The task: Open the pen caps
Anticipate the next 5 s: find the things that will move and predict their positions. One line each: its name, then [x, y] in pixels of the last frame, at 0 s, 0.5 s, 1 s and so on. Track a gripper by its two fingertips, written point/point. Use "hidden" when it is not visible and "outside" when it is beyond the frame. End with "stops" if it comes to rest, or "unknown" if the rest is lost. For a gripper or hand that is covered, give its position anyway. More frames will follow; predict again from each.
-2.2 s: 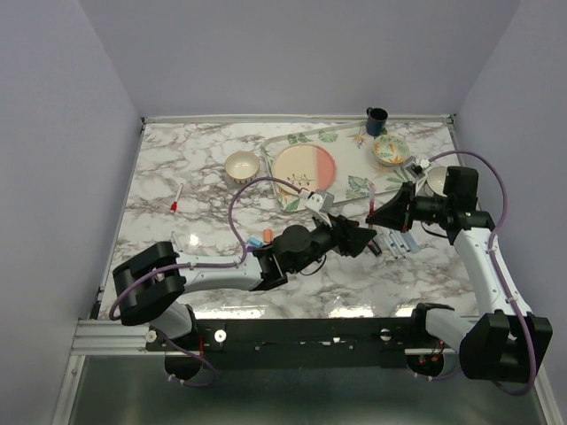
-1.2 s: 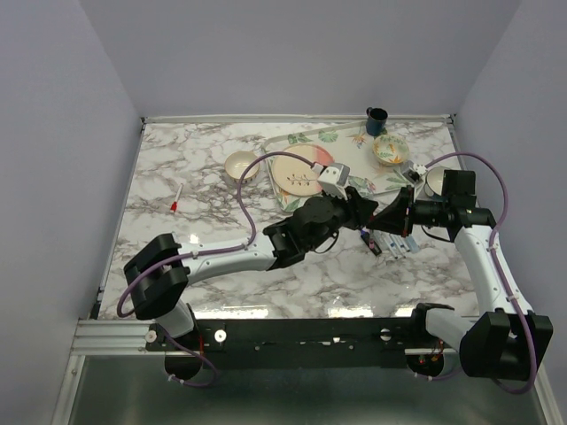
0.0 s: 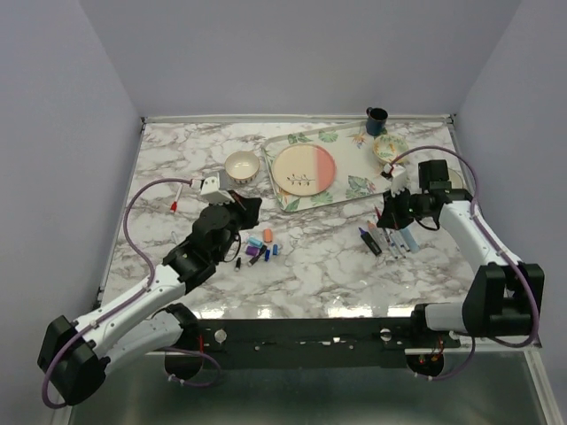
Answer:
thin red pen: [383, 222] [391, 234] stops
white marker with red tip: [178, 196] [178, 196] [178, 196] [178, 196] [178, 196] [178, 196] [179, 196] [184, 196] [194, 193] [243, 195] [301, 209]
red marker cap: [174, 207] [174, 207] [174, 207] hidden hidden [174, 207] [176, 207] [184, 208] [199, 206] [248, 213] [302, 229]
robot's left gripper: [259, 199]/[259, 199] [237, 250]/[237, 250] [231, 260]/[234, 259] [223, 254]/[239, 246] [187, 204]/[205, 190] [174, 188]/[188, 181] [177, 198]/[183, 197] [185, 197]/[185, 197] [193, 191]/[193, 191] [246, 191]/[246, 191] [309, 217]/[309, 217]
robot's right gripper: [379, 223]/[379, 223] [391, 232]/[394, 232] [390, 235]/[396, 233] [391, 231]/[398, 229] [388, 223]/[395, 219] [385, 220]/[392, 216] [385, 220]/[392, 215] [384, 220]/[390, 215] [382, 218]/[388, 212] [373, 222]/[379, 212] [366, 228]/[369, 216]

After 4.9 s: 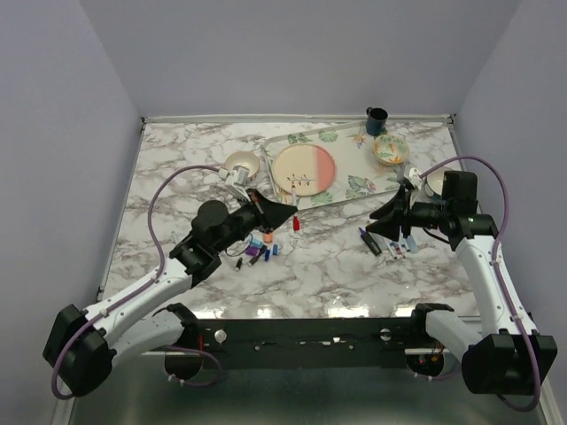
white marker with red tip: [294, 205] [321, 222] [324, 244] [327, 272] [335, 280] [340, 287] [339, 289] [338, 275] [341, 273] stops
red marker cap: [296, 225] [318, 241] [316, 261] [315, 288] [319, 294] [322, 297] [321, 295] [320, 280] stops
robot's left gripper: [296, 207]/[296, 207] [322, 225]/[322, 225] [325, 246]/[325, 246] [326, 276]/[326, 276] [332, 284]/[332, 284] [336, 288]/[336, 288] [317, 268]/[327, 271] [286, 251]/[303, 258] [307, 267]/[319, 274] [325, 280]/[328, 282] [320, 277]/[320, 277]
robot's right gripper: [366, 227]/[370, 216] [366, 234]/[368, 220] [366, 251]/[367, 229] [356, 274]/[353, 250] [346, 287]/[338, 266] [335, 288]/[333, 284] [334, 288]/[334, 288] [336, 275]/[336, 274] [337, 274]/[337, 274] [337, 274]/[337, 274] [332, 268]/[332, 267]

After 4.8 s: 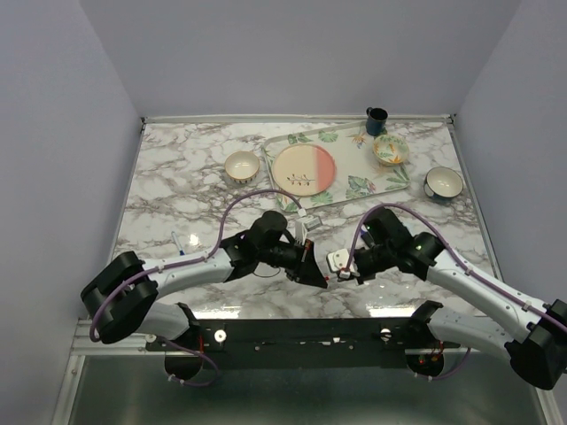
white marker with red tip: [341, 274] [350, 264] [359, 255] [369, 245] [376, 241] [388, 240] [394, 239] stops
red marker cap: [322, 279] hidden hidden hidden hidden hidden [241, 257] stops
robot's left gripper: [327, 285]/[327, 285] [293, 278]/[293, 278] [265, 274]/[265, 274] [247, 254]/[247, 254] [242, 250]/[244, 250] [238, 250]/[248, 247] [232, 242]/[251, 237] [224, 244]/[244, 238] [215, 248]/[239, 239] [203, 255]/[226, 242] [188, 254]/[212, 238]
robot's right gripper: [338, 276]/[337, 275] [350, 245]/[350, 245] [357, 246]/[357, 245] [359, 248]/[359, 247] [367, 247]/[368, 245] [380, 240]/[381, 239] [396, 236]/[399, 234] [395, 245]/[400, 242] [393, 239]/[400, 235] [390, 229]/[398, 222] [387, 230]/[395, 222]

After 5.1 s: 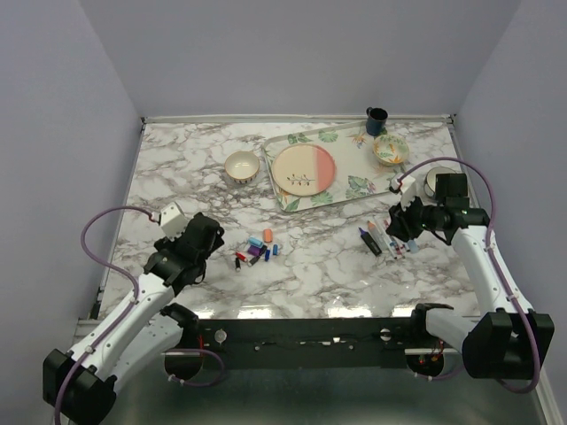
white marker with blue tip: hidden hidden hidden [197, 228] [250, 240] [307, 253] [339, 243] [351, 241] [355, 239] [363, 235] [383, 215]
blue marker cap: hidden hidden [183, 256] [203, 238] [251, 253] [301, 270] [333, 261] [348, 259] hidden [356, 250] hidden
robot's left gripper: [186, 252]/[210, 236] [178, 254]/[191, 242] [180, 249]/[183, 246] [199, 232]/[199, 232] [266, 249]/[266, 249] [313, 270]/[313, 270] [341, 249]/[341, 249] [354, 247]/[354, 247] [350, 252]/[358, 257] [360, 258]/[360, 258] [325, 293]/[325, 293]
robot's right gripper: [387, 231]/[394, 222] [383, 234]/[389, 225] [383, 234]/[389, 224] [381, 234]/[387, 223] [364, 251]/[368, 221] [361, 255]/[358, 230] [347, 244]/[347, 233] [345, 231]/[345, 231] [345, 230]/[345, 230] [354, 227]/[354, 227] [380, 206]/[380, 206]

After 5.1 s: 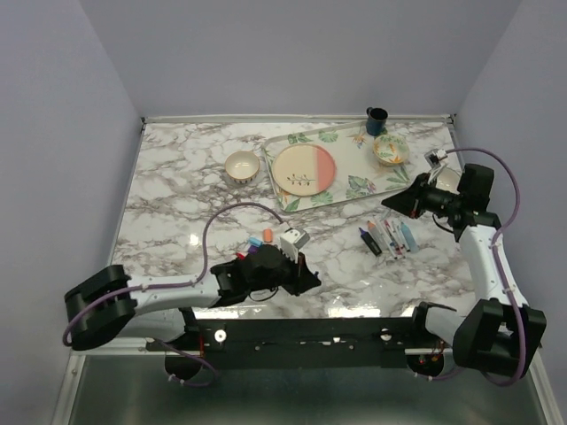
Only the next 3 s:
white marker with blue tip: [390, 209] [405, 223] [404, 232] [401, 235] stops
robot's left gripper: [319, 281]/[319, 281] [258, 257]/[258, 257] [245, 262]/[245, 262] [242, 263]/[242, 263] [232, 258]/[232, 258] [235, 246]/[238, 245] [231, 243]/[245, 240]
robot's right gripper: [384, 201]/[385, 200] [402, 219]/[402, 219] [402, 231]/[403, 230] [399, 232]/[403, 230] [402, 217]/[407, 214] stops

